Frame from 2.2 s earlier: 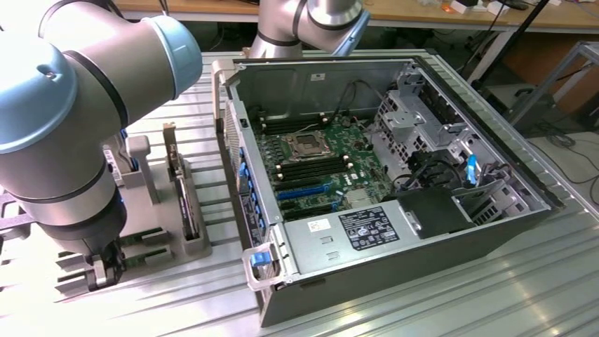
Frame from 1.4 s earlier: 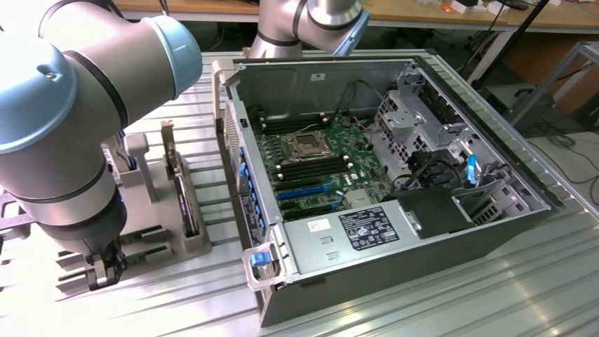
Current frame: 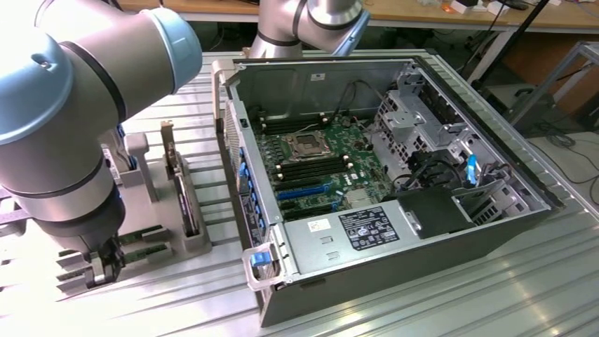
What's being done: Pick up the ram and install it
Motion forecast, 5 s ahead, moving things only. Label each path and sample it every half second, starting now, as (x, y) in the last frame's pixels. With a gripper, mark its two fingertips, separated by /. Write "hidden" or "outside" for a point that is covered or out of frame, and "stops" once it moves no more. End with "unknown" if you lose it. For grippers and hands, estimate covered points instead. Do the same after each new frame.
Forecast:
green RAM stick: (112, 265) (111, 261) (109, 258) (106, 255) (104, 252) (100, 249) (95, 244) (91, 239) (86, 233) (78, 225) (73, 219)
gripper: (115, 262)/(115, 265) (113, 260)/(113, 263) (111, 257)/(111, 260) (109, 255)/(109, 258) (105, 251)/(105, 254) (102, 247)/(102, 250) (98, 243)/(98, 246) (94, 238)/(95, 241) (90, 233)/(90, 236) (83, 225)/(83, 228) (77, 217)/(77, 220)

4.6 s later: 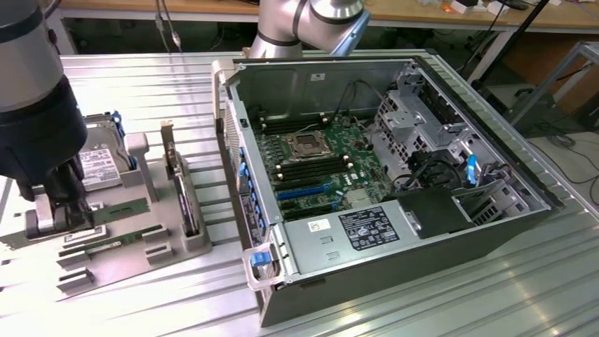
green RAM stick: (77, 224) (72, 218) (67, 213) (60, 208) (54, 203) (50, 199) (54, 197) (61, 196) (67, 195) (79, 193) (90, 191)
gripper: (81, 223)/(81, 226) (76, 216)/(76, 219) (73, 210)/(72, 214) (68, 205)/(68, 208) (63, 199)/(63, 202) (60, 195)/(60, 199) (61, 195)/(61, 198) (69, 194)/(69, 197) (80, 192)/(80, 195) (90, 190)/(90, 194) (100, 189)/(100, 192)

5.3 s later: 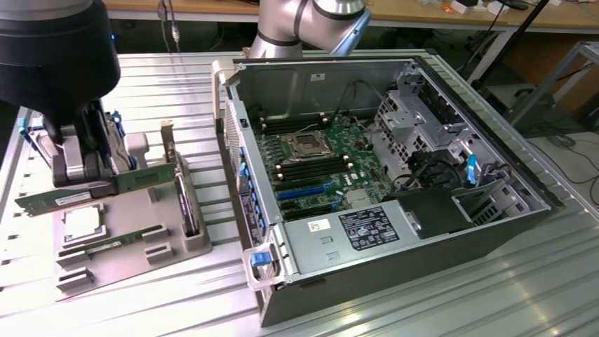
green RAM stick: (96, 190) (111, 188) (123, 186) (133, 183) (150, 181) (166, 179) (182, 177) (199, 174) (216, 172) (233, 169) (249, 167)
gripper: (106, 188)/(106, 191) (118, 186)/(118, 189) (130, 184)/(130, 187) (140, 183)/(140, 186) (153, 181)/(154, 184) (168, 178)/(169, 181) (185, 176)/(185, 179) (200, 173)/(201, 176) (217, 171)/(218, 174) (229, 169)/(230, 172) (242, 167)/(243, 170)

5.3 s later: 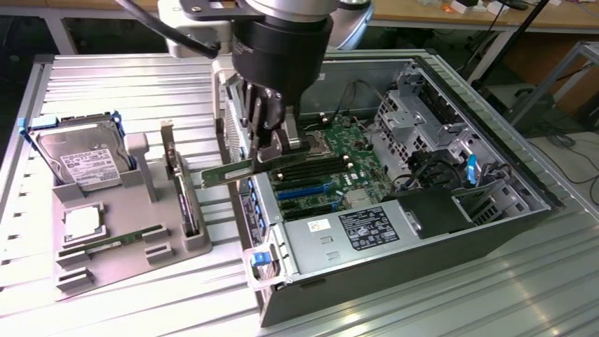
green RAM stick: (258, 166) (274, 163) (291, 161) (304, 159) (321, 155) (332, 151) (351, 147) (363, 145) (370, 143) (373, 141) (370, 137)
gripper: (258, 165)/(259, 168) (276, 162)/(277, 165) (291, 160)/(292, 163) (303, 158)/(305, 161) (318, 154)/(319, 157) (330, 149)/(331, 152) (349, 146)/(350, 149) (361, 145)/(363, 147) (370, 144)/(371, 146) (368, 142)/(370, 144) (365, 137)/(367, 139)

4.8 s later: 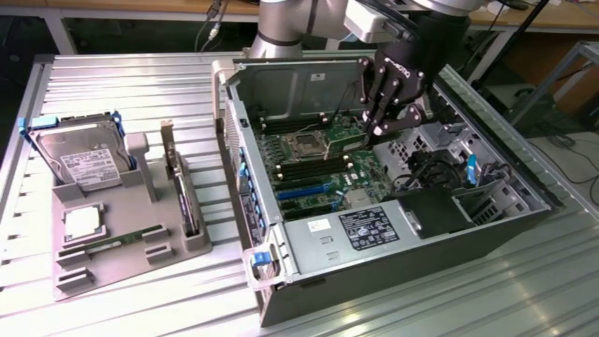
green RAM stick: (372, 139) (367, 134) (362, 130) (358, 126) (354, 120) (350, 114) (346, 108) (342, 102) stops
gripper: (367, 139)/(368, 141) (363, 133)/(364, 135) (361, 130)/(362, 132) (358, 126)/(360, 129) (355, 121)/(356, 123) (351, 116)/(352, 117) (346, 108)/(347, 109) (342, 101)/(343, 103) stops

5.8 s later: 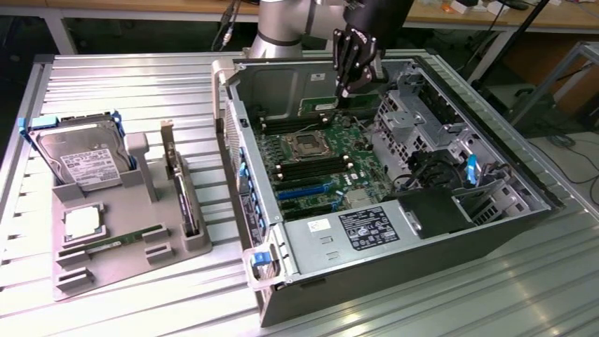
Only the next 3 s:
green RAM stick: (340, 104) (338, 108) (337, 112) (335, 116) (333, 121) (331, 126) (328, 131)
gripper: (339, 103)/(340, 105) (337, 109)/(338, 111) (336, 113)/(337, 114) (334, 117)/(335, 118) (334, 121)/(334, 122) (330, 126)/(331, 128) (327, 132)/(327, 134)

